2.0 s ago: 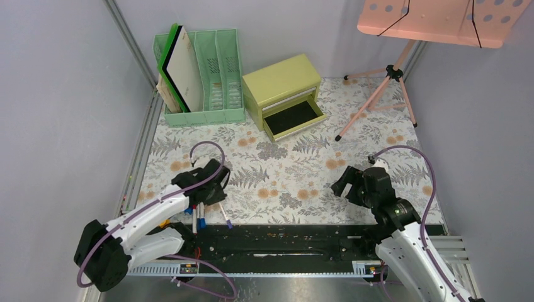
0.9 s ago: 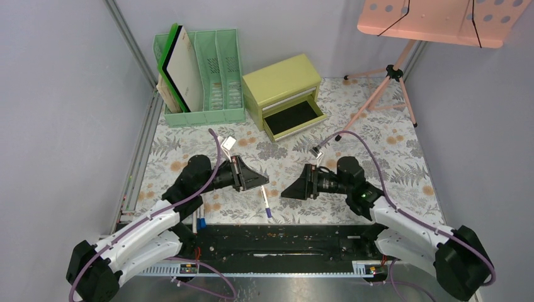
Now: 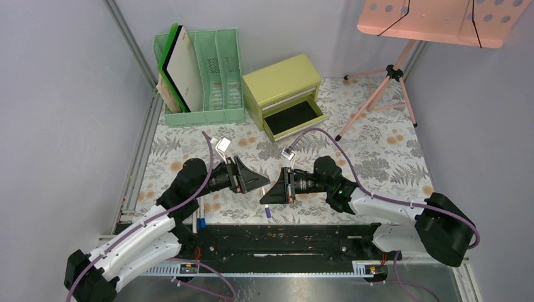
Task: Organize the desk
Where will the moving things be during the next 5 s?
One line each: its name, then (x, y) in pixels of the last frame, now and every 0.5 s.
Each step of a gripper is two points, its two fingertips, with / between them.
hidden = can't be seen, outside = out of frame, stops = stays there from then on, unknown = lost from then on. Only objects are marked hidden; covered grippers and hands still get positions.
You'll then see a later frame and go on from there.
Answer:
white marker with purple cap: (265, 202) (275, 194) (289, 180) (296, 157) (296, 128) (295, 115) (287, 125) stops
robot's left gripper: (260, 178)/(269, 179) (225, 178)/(244, 170) (206, 184)/(228, 176) (216, 181)/(236, 176) (217, 180)/(237, 177) (216, 183)/(235, 180) (216, 184)/(236, 181) (211, 189)/(233, 183) (204, 200)/(228, 193) (197, 201)/(221, 193) (199, 200)/(218, 193)
robot's right gripper: (260, 201)/(260, 201) (269, 200)/(269, 200) (289, 184)/(290, 184) (289, 149)/(290, 150) (293, 120)/(294, 121) (291, 114)/(293, 117) (289, 110)/(296, 118) (294, 123)/(302, 131) (299, 149)/(307, 156) (305, 175)/(314, 181) (309, 188)/(318, 194)

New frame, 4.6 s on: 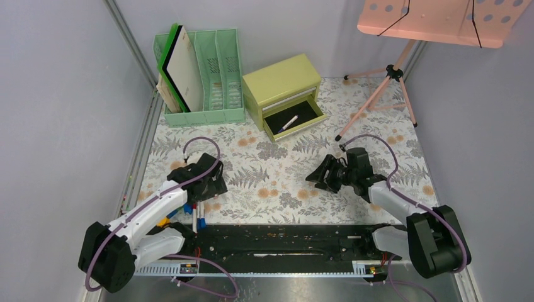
white marker with blue cap: (203, 215) (203, 215) (205, 214) (214, 211) (229, 205) (252, 196) (267, 197) (269, 195) (266, 194) (271, 194) (282, 195)
robot's left gripper: (198, 199)/(220, 191) (198, 201)/(217, 193) (200, 202)/(218, 195) (213, 197)/(216, 196) (226, 192)/(227, 191) (254, 186)/(255, 185) (269, 185)/(270, 184) (271, 183)/(272, 183) (268, 182)/(271, 180) (245, 182)/(258, 179) (205, 187)/(225, 178)
robot's right gripper: (306, 178)/(315, 185) (309, 190)/(318, 197) (309, 191)/(318, 198) (309, 191)/(318, 198) (309, 192)/(322, 200) (304, 190)/(315, 198) (285, 199)/(292, 203) (265, 197)/(267, 199) (261, 196)/(262, 197) (266, 198)/(267, 199) (275, 202)/(277, 202)

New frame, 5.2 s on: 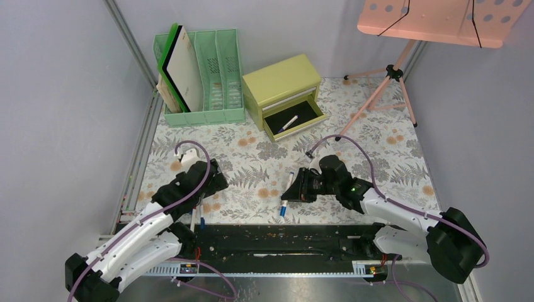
white marker with blue cap: (287, 195) (289, 161) (292, 128) (291, 117) (290, 116) (280, 119) (285, 121) stops
robot's left gripper: (202, 187)/(224, 178) (203, 183)/(224, 175) (214, 173)/(231, 173) (213, 174)/(230, 174) (212, 178)/(230, 177) (211, 180)/(228, 178) (205, 187)/(224, 180) (199, 194)/(220, 185) (195, 199)/(215, 190) (197, 204)/(212, 198) (202, 203)/(209, 201)
robot's right gripper: (282, 197)/(284, 198) (286, 166)/(288, 167) (287, 125)/(289, 127) (286, 116)/(287, 119) (290, 106)/(295, 117) (292, 117)/(297, 128) (297, 134)/(302, 145) (302, 157)/(309, 166) (315, 171)/(327, 177) (320, 193)/(332, 198) (320, 193)/(332, 199)

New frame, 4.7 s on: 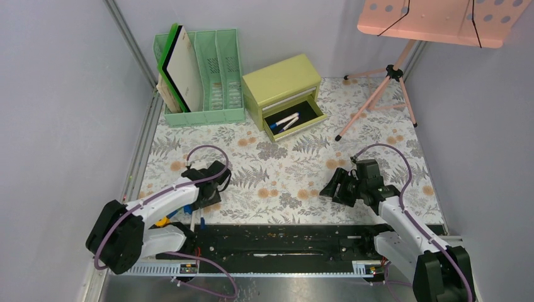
thin white pen with dark blue cap: (202, 215) (207, 215) (221, 209) (250, 195) (270, 189) (277, 188) (276, 187) (274, 188) (275, 189) (277, 190) (278, 182)
robot's left gripper: (198, 205)/(210, 201) (206, 202)/(209, 201) (216, 198)/(218, 197) (251, 180)/(252, 180) (275, 183)/(275, 182) (279, 176)/(280, 176) (277, 177)/(277, 177) (275, 177)/(276, 177) (267, 178)/(272, 177) (237, 176)/(254, 177) (213, 178)/(235, 179)
robot's right gripper: (320, 193)/(332, 199) (320, 194)/(332, 200) (321, 197)/(334, 203) (319, 190)/(332, 195) (312, 182)/(321, 186) (295, 186)/(300, 189) (278, 190)/(281, 192) (271, 194)/(272, 194) (271, 193)/(271, 193) (275, 195)/(275, 195) (276, 192)/(276, 192)

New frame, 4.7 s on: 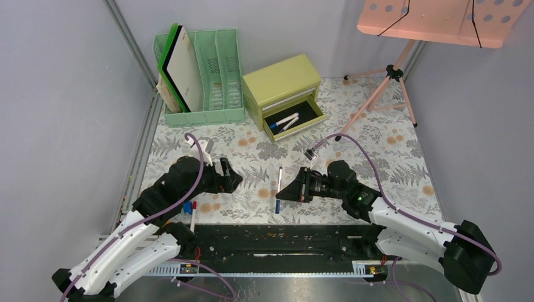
thin white pen with dark blue cap: (279, 190) (277, 174) (282, 147) (285, 126) (289, 116) (295, 110) (299, 122) stops
robot's left gripper: (221, 176)/(242, 177) (211, 179)/(234, 180) (209, 179)/(233, 181) (205, 181)/(229, 182) (203, 180)/(228, 181) (203, 179)/(227, 180) (203, 179)/(228, 180) (204, 179)/(228, 180) (204, 180)/(229, 181) (198, 180)/(224, 177) (186, 198)/(208, 186)
robot's right gripper: (277, 195)/(277, 195) (275, 179)/(275, 179) (280, 149)/(280, 149) (280, 126)/(280, 126) (287, 119)/(287, 119) (292, 113)/(292, 113) (291, 106)/(298, 118) (294, 111)/(303, 124) (300, 141)/(311, 153) (317, 170)/(333, 178) (331, 185)/(349, 192)

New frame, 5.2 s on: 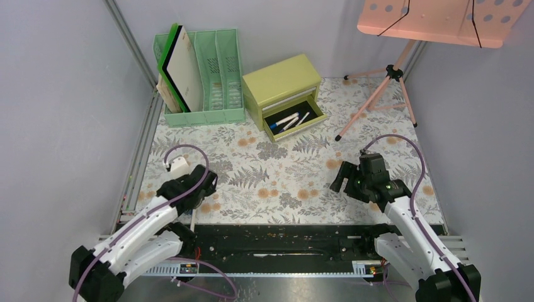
robot's left gripper: (183, 200)/(205, 188) (187, 202)/(207, 191) (194, 198)/(214, 187) (199, 198)/(219, 186) (204, 209)/(225, 203) (202, 211)/(222, 206) (219, 184)/(240, 181) (228, 153)/(244, 155) (223, 147)/(232, 157) (210, 147)/(212, 163) (205, 148)/(205, 165)
robot's right gripper: (331, 187)/(350, 194) (331, 187)/(350, 194) (330, 187)/(349, 194) (327, 188)/(345, 195) (327, 189)/(345, 195) (326, 189)/(344, 196) (310, 191)/(327, 195) (269, 194)/(284, 188) (226, 209)/(236, 195) (214, 218)/(219, 204) (206, 224)/(210, 211)

